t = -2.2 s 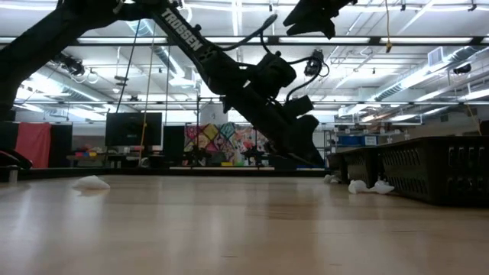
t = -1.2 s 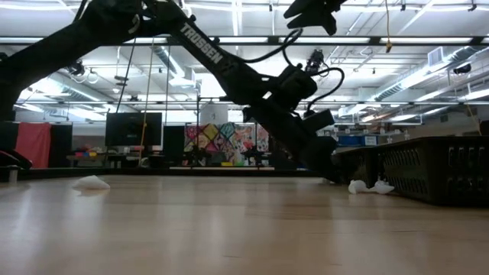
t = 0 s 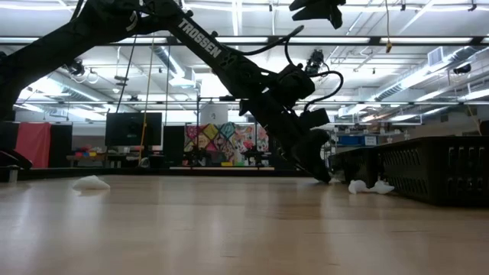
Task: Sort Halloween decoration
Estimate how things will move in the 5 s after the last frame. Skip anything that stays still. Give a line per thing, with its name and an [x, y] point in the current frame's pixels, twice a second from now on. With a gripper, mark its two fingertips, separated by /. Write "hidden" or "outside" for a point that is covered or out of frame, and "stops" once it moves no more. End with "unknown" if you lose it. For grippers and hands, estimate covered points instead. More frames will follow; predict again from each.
white ghost decoration: [334, 178] [319, 177] [300, 180] [302, 180] [302, 180] [302, 180] [302, 180] hidden hidden hidden [291, 180]
robot's left gripper: [321, 183]/[325, 185] [311, 189]/[315, 189] [296, 177]/[299, 176] [300, 173]/[303, 171] [300, 173]/[306, 170] [305, 139]/[312, 137] [316, 155]/[325, 154] [312, 184]/[323, 184] [309, 195]/[320, 196] [309, 199]/[319, 201] [312, 200]/[314, 200]
robot's right gripper: [289, 9]/[292, 18] [289, 10]/[292, 19] [298, 7]/[300, 15] outside/[307, 5] outside/[308, 6] [300, 6]/[303, 14] [288, 14]/[290, 22] [288, 14]/[290, 22] [288, 14]/[290, 21] [288, 13]/[290, 21] [286, 10]/[288, 18]

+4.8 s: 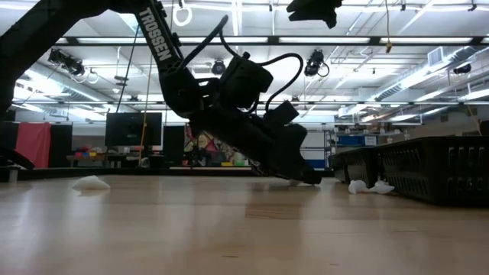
white ghost decoration: [295, 180] [286, 180] [273, 180] [273, 180] [273, 180] [273, 180] [273, 180] [273, 180] [273, 180] [275, 180] [283, 170]
robot's left gripper: [309, 199]/[314, 200] [314, 197]/[314, 197] [311, 166]/[311, 166] [312, 155]/[312, 155] [299, 147]/[299, 147] [279, 161]/[279, 161] [280, 172]/[284, 169] [279, 184]/[285, 184] [281, 189]/[283, 189] [284, 184]/[287, 183] [291, 171]/[293, 170]

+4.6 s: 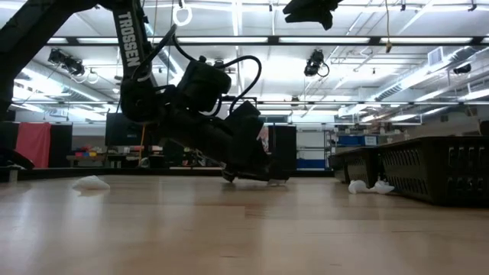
white ghost decoration: [276, 180] [285, 168] hidden hidden hidden hidden hidden hidden hidden hidden hidden
robot's left gripper: [285, 182]/[288, 181] [295, 167]/[297, 165] [316, 143]/[318, 141] [327, 123]/[329, 122] [349, 121]/[352, 120] [366, 139]/[370, 138] [356, 113]/[363, 108] [284, 107]/[286, 104] [204, 98]/[203, 91] [101, 138]/[90, 133] [111, 155]/[103, 154]
robot's right gripper: [283, 12]/[285, 20] [283, 12]/[285, 20] [283, 10]/[284, 19] [283, 10]/[284, 18] [281, 8]/[283, 16] [280, 5]/[282, 13] [281, 1]/[282, 10] outside outside outside/[197, 2] outside/[198, 0]

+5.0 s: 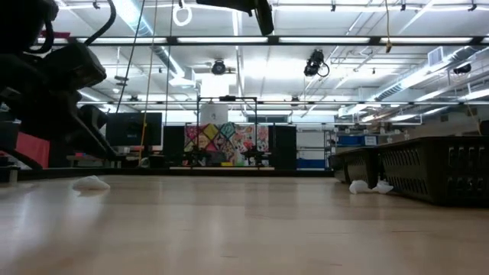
robot's left gripper: [111, 155]/[103, 154] [119, 151]/[107, 147] [115, 163]/[100, 164] [113, 183]/[99, 186] [107, 186]/[93, 191] [121, 156]/[110, 155] [85, 153]/[76, 143] [38, 181]/[27, 176] [88, 152]/[88, 148] [87, 162]/[79, 158] [98, 184]/[89, 186]
robot's right gripper: outside/[198, 0] outside/[199, 4] outside/[199, 4] outside/[198, 2] outside/[198, 2] outside/[198, 2] outside outside outside outside outside

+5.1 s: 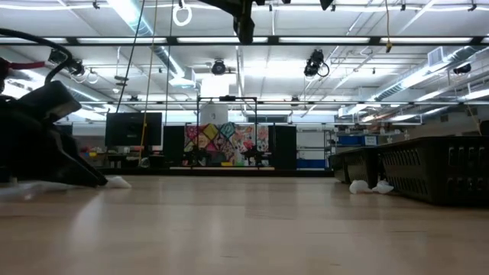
white ghost decoration: hidden hidden [82, 180] [81, 172] [103, 156] [168, 125] [253, 109] [341, 115] hidden hidden hidden
robot's left gripper: [100, 186]/[92, 188] [101, 191]/[98, 192] [101, 189]/[100, 189] [109, 173]/[108, 172] [126, 154]/[126, 151] [191, 128]/[193, 125] [262, 101]/[264, 99] [352, 108]/[354, 106] [368, 138]/[370, 136] [367, 130]/[378, 121] [342, 95]/[348, 91]

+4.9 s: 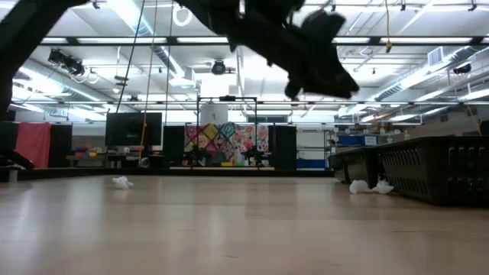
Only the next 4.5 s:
small crumpled white decoration: [122, 183] [122, 183] [122, 183] [122, 183] [122, 183] [122, 183] [122, 183] hidden [114, 183] [112, 183]
robot's left gripper: [352, 97]/[359, 93] [275, 85]/[276, 82] [174, 102]/[171, 98] [127, 135]/[114, 123] [128, 139]/[106, 134] [149, 144]/[130, 141] [150, 174]/[132, 174] [141, 192]/[129, 193] [137, 190]/[134, 190] [144, 179]/[143, 179]

